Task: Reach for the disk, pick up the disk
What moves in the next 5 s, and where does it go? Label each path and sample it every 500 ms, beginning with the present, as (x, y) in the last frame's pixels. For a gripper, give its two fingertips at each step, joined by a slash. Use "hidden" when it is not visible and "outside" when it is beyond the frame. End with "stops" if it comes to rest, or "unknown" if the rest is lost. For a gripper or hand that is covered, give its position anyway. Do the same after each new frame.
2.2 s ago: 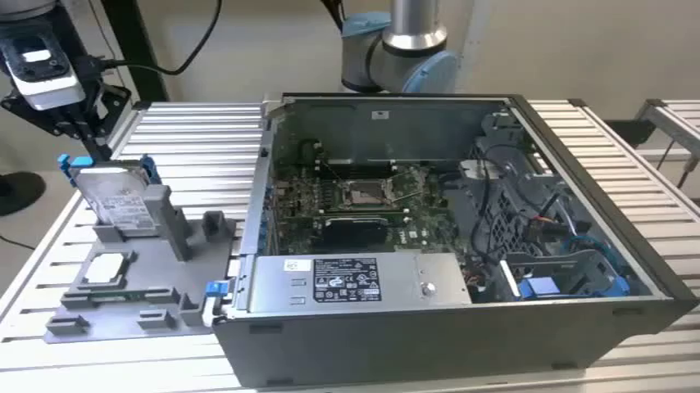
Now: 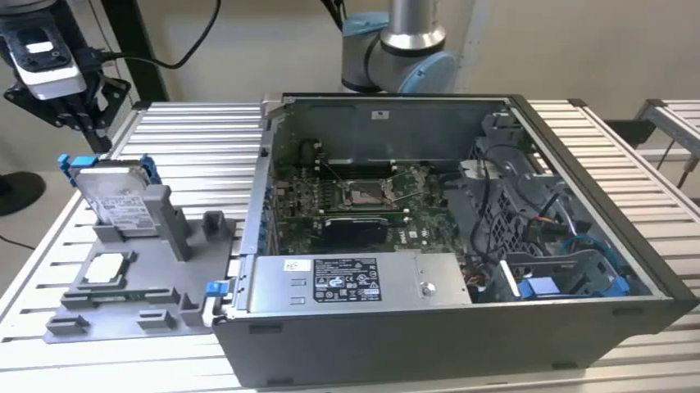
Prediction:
black two-finger gripper: (98, 152)/(106, 151) (86, 151)/(94, 150) (77, 151)/(85, 150) (74, 153)/(81, 152) (70, 155)/(78, 154) stops

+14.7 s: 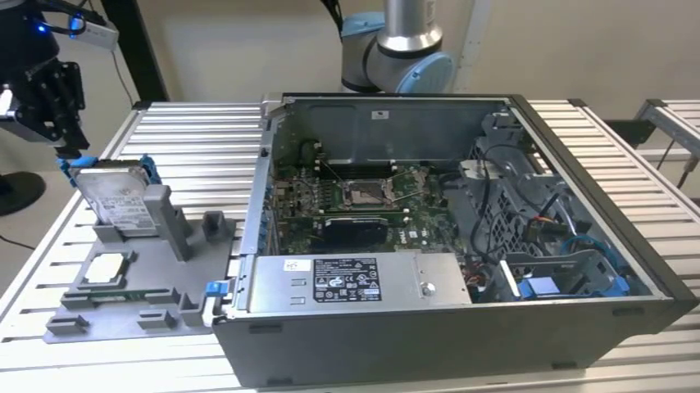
black two-finger gripper: (69, 158)/(79, 147) (67, 161)/(80, 146) (66, 163)/(82, 144) (65, 166)/(84, 143) (64, 169)/(86, 143) (68, 173)/(89, 147) (72, 177)/(93, 152) (76, 181)/(96, 156) (80, 186)/(99, 160) (84, 191)/(103, 165) (87, 195)/(106, 169)

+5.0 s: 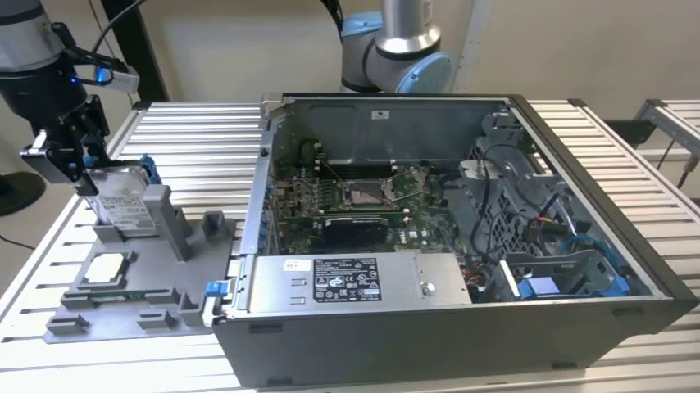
black two-finger gripper: (87, 195)/(106, 169) (90, 200)/(109, 174) (93, 203)/(111, 178) (95, 207)/(113, 182) (97, 210)/(115, 185) (98, 212)/(116, 187) (98, 212)/(116, 187) (99, 211)/(115, 189) (101, 209)/(112, 194) stops

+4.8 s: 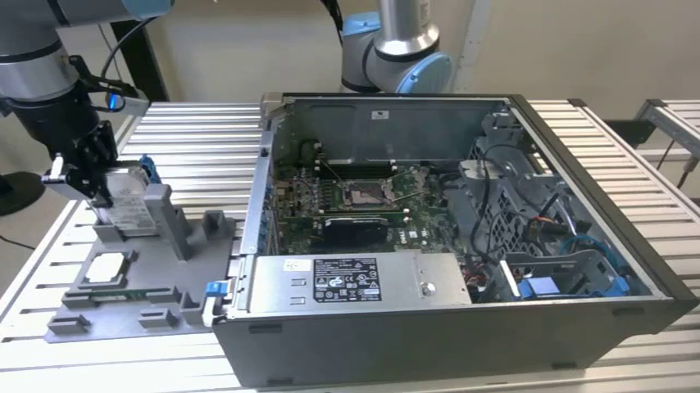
hard disk in blue caddy: (121, 198) (121, 198) (121, 196) (119, 192) (117, 187) (115, 183) (114, 179) (112, 174) (110, 168) (107, 162) (104, 155)
black two-finger gripper: (103, 207)/(110, 195) (103, 207)/(110, 195) (102, 206)/(109, 194) (99, 201)/(107, 189) (96, 197)/(104, 185) (94, 192)/(101, 180) (91, 188)/(98, 176) (87, 182)/(95, 170) (83, 177)/(92, 165) (79, 171)/(88, 159) (74, 164)/(84, 152)

